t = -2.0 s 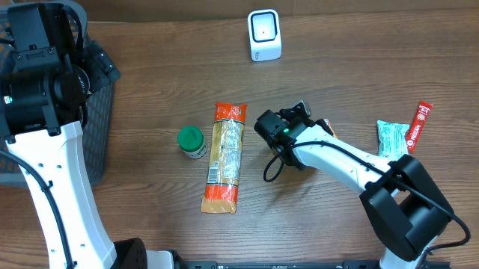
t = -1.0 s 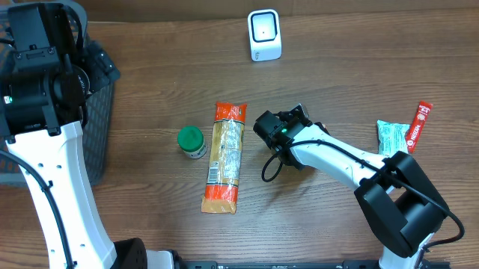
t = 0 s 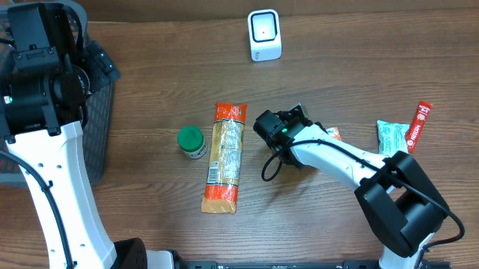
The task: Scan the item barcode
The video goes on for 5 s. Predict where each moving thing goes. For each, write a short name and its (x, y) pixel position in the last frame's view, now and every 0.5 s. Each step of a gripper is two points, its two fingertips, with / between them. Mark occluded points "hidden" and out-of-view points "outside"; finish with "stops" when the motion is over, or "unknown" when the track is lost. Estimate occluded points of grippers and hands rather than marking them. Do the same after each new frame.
robot's right gripper: (321, 142)/(330, 136) (340, 139)/(353, 138) (336, 137)/(346, 138) (338, 143)/(342, 143) (351, 137)/(351, 137) (337, 139)/(337, 139) (335, 140)/(335, 140) (343, 141)/(343, 141) (339, 145)/(344, 141) (335, 150)/(342, 146) (344, 150)/(351, 148)

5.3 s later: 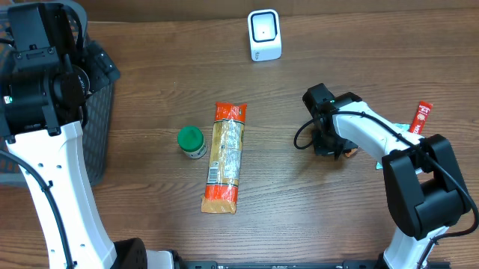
small orange packet: (345, 143) (350, 140) (352, 138) (354, 135) hidden hidden hidden hidden (329, 117) (325, 124) (326, 130)
robot's right gripper: (334, 152)/(342, 150) (326, 153)/(333, 151) (367, 118)/(380, 118) (366, 126)/(378, 125) (360, 136)/(368, 135) (359, 133)/(359, 133) (338, 123)/(338, 123) (334, 115)/(334, 115) (333, 118)/(333, 118) (329, 125)/(329, 125) (330, 135)/(332, 131)

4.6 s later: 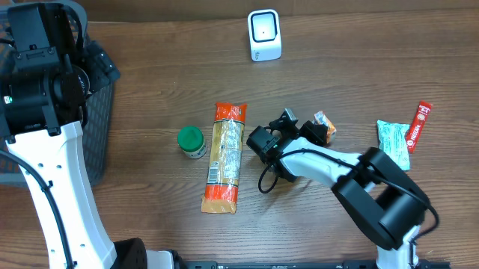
robot's right gripper: (329, 128)/(329, 128) (330, 136)/(333, 131) (327, 142)/(335, 127) (313, 126)/(331, 109) (327, 127)/(363, 116) (320, 128)/(352, 119) (320, 127)/(349, 118) (319, 134)/(345, 126) (322, 133)/(342, 126) (326, 135)/(335, 132) (326, 134)/(334, 131)

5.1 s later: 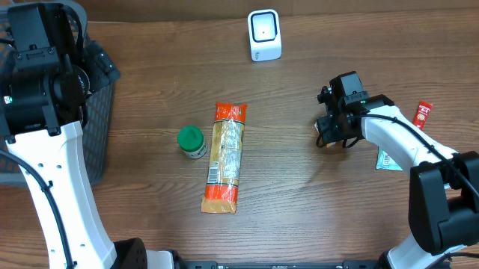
spaghetti pack with orange ends: (225, 158) (225, 158) (225, 158) (225, 158) (225, 158) (231, 155) (243, 150) (254, 145) stops
robot's right gripper: (322, 135)/(337, 130) (317, 128)/(344, 120) (279, 107)/(300, 105) (231, 146)/(259, 142) (223, 153)/(256, 153) (233, 156)/(266, 156) (256, 146)/(290, 145) (246, 132)/(281, 130) (243, 139)/(277, 139) stops

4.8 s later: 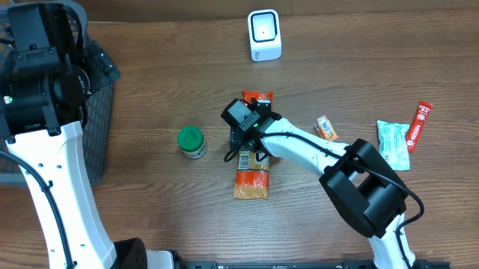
spaghetti pack with orange ends: (254, 145) (256, 145) (261, 155) (266, 164) (266, 164) (266, 163) (264, 163) (262, 165) (260, 166) (259, 166) (254, 166)
robot's right gripper: (243, 140)/(276, 139) (253, 142)/(270, 140) (263, 164)/(276, 151) (259, 171)/(276, 151) (259, 173)/(276, 154) (262, 165)/(267, 160) (259, 170)/(269, 159) (252, 168)/(261, 158) (249, 178)/(268, 157) (247, 177)/(263, 158) (251, 168)/(254, 164)

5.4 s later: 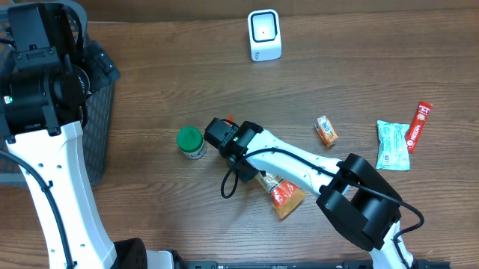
spaghetti pack with orange ends: (257, 165) (278, 113) (323, 39) (278, 23) (250, 9) (248, 3) (261, 10) (297, 23) (333, 37) (370, 57) (408, 86)
robot's right gripper: (256, 164)/(260, 161) (279, 108)/(283, 104) (306, 16)/(313, 12) (272, 25)/(277, 21) outside outside (250, 9)/(251, 6) (249, 10)/(251, 7) outside (384, 70)/(391, 69) (408, 85)/(413, 87)

